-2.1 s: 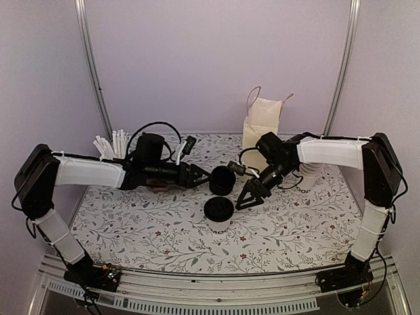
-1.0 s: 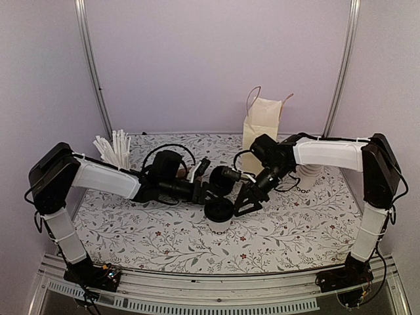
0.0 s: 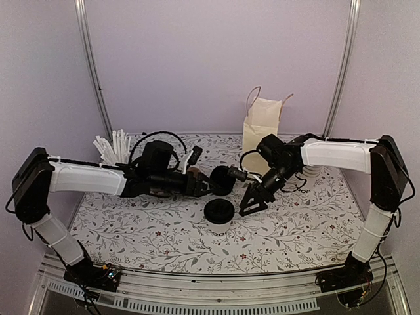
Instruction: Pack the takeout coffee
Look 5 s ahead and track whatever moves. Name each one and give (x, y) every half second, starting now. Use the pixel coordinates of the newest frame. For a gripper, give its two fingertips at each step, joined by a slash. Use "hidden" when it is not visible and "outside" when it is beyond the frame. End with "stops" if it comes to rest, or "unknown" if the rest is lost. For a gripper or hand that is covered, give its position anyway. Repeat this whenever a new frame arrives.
white coffee cup with black lid: (219, 217) (219, 217) (218, 217) (217, 216) (217, 217) (217, 217) (213, 223) (211, 226) (211, 226) (211, 225) (231, 224)
robot's left gripper: (207, 187)/(218, 188) (199, 202)/(209, 201) (202, 206)/(211, 205) (207, 204)/(214, 203) (206, 196)/(217, 197) (190, 202)/(200, 200) (193, 213)/(201, 210) (193, 213)/(202, 210) (183, 213)/(192, 210) (189, 223)/(197, 220) (196, 225)/(204, 223)
robot's right gripper: (241, 214)/(242, 208) (233, 210)/(235, 206) (233, 210)/(234, 208) (232, 213)/(233, 212) (232, 218)/(233, 214) (234, 216)/(236, 209) (224, 223)/(222, 203) (221, 225)/(218, 202) (221, 225)/(214, 199) (213, 233)/(203, 208) (221, 243)/(215, 219)

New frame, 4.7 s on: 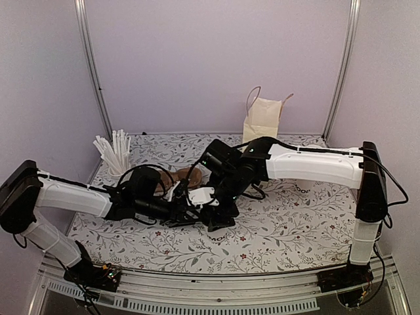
white coffee cup with black lid: (215, 222) (241, 226) (260, 231) (257, 236) (243, 229) (231, 221) (230, 219) (228, 217) (221, 218) (212, 221) (210, 225)
robot's left gripper: (195, 222)/(202, 219) (196, 225)/(204, 223) (195, 212)/(206, 213) (201, 213)/(211, 217) (195, 206)/(201, 218) (200, 193)/(202, 215) (208, 202)/(207, 226) (213, 204)/(215, 225) (208, 205)/(212, 224) (201, 206)/(209, 223) (196, 212)/(207, 232)
robot's right gripper: (210, 230)/(204, 207) (223, 238)/(217, 212) (257, 236)/(254, 208) (262, 246)/(260, 223) (246, 241)/(242, 221) (238, 229)/(226, 207) (238, 231)/(226, 211) (239, 232)/(227, 211) (242, 223)/(232, 199) (242, 211)/(237, 194) (243, 204)/(241, 195)

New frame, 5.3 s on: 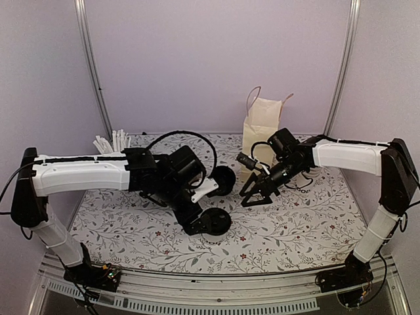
white coffee cup with black lid: (215, 226) (210, 225) (210, 225) (210, 225) (212, 221) (211, 221) (209, 221) (208, 220) stops
robot's left gripper: (196, 208)/(209, 231) (186, 202)/(204, 215) (188, 211)/(204, 217) (195, 216)/(209, 222) (204, 213)/(214, 218) (204, 205)/(215, 211) (195, 199)/(209, 208) (184, 222)/(195, 225) (189, 225)/(199, 227) (188, 225)/(197, 225) (185, 221)/(192, 217)
robot's right gripper: (243, 204)/(242, 195) (239, 210)/(239, 203) (226, 216)/(226, 211) (222, 217)/(222, 213) (223, 217)/(224, 218) (223, 219)/(223, 217) (225, 225)/(226, 220) (225, 220)/(226, 215) (225, 215)/(225, 210) (222, 212)/(223, 209) (221, 212)/(222, 210)

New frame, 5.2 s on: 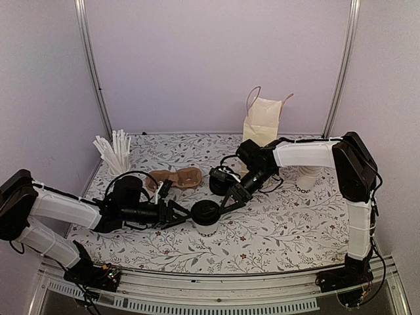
white coffee cup with black lid: (205, 218) (206, 217) (207, 217) (205, 216) (200, 215) (197, 217) stops
robot's left gripper: (185, 219)/(191, 215) (188, 219)/(193, 214) (191, 220)/(195, 216) (190, 213)/(195, 211) (190, 201)/(198, 200) (186, 206)/(196, 206) (172, 202)/(187, 204) (144, 116)/(169, 111) (125, 66)/(146, 45) (127, 61)/(144, 39) (131, 62)/(148, 40)
robot's right gripper: (221, 212)/(222, 210) (221, 213)/(222, 211) (221, 214)/(223, 215) (221, 215)/(223, 213) (218, 213)/(219, 208) (219, 211)/(221, 205) (219, 206)/(221, 191) (192, 210)/(190, 186) (195, 218)/(194, 195) stops

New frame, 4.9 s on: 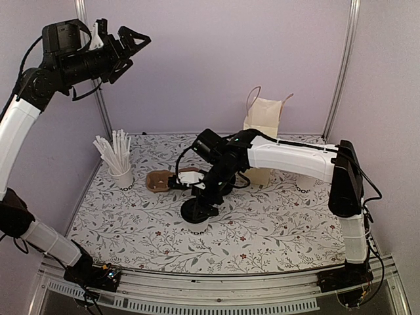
white coffee cup with black lid: (196, 217) (196, 217) (196, 217) (195, 217) (197, 217) (220, 214) (274, 200) (298, 200) stops
robot's left gripper: (132, 62)/(149, 40) (128, 61)/(146, 39) (136, 129)/(160, 128) (130, 126)/(153, 129) (123, 126)/(148, 129) (121, 127)/(144, 130) (125, 128)/(146, 133) (128, 129)/(148, 133) (129, 129)/(149, 134) (141, 135)/(156, 139) (150, 141)/(161, 146)
robot's right gripper: (195, 218)/(194, 195) (196, 219)/(195, 195) (199, 219)/(197, 195) (199, 218)/(197, 194) (197, 219)/(195, 200) (221, 213)/(221, 195) (276, 197)/(281, 183) (298, 198)/(306, 186) (298, 198)/(308, 181) (290, 130)/(300, 116) (278, 117)/(286, 110)

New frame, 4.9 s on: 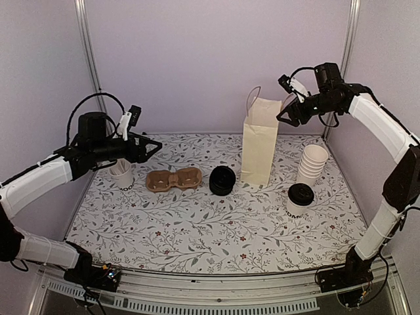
cream paper bag with handles: (260, 141) (259, 141) (261, 160) (254, 176) (244, 180) (228, 181) (224, 183) (226, 185) (229, 188) (235, 190) (243, 194)
robot's left gripper: (149, 140)/(161, 145) (152, 143)/(162, 147) (152, 144)/(163, 148) (152, 144)/(163, 148) (152, 144)/(163, 149) (172, 145)/(183, 149) (167, 149)/(181, 150) (184, 159)/(192, 159) (195, 158)/(198, 158) (210, 165)/(211, 164) (208, 159)/(208, 159)
robot's right gripper: (278, 118)/(287, 109) (278, 110)/(279, 109) (275, 115)/(275, 115) (262, 133)/(262, 133) (253, 141)/(252, 132) (270, 138)/(267, 119) (265, 151)/(263, 133) (266, 162)/(264, 145) (270, 163)/(268, 145) (271, 163)/(269, 145) (276, 150)/(276, 135)

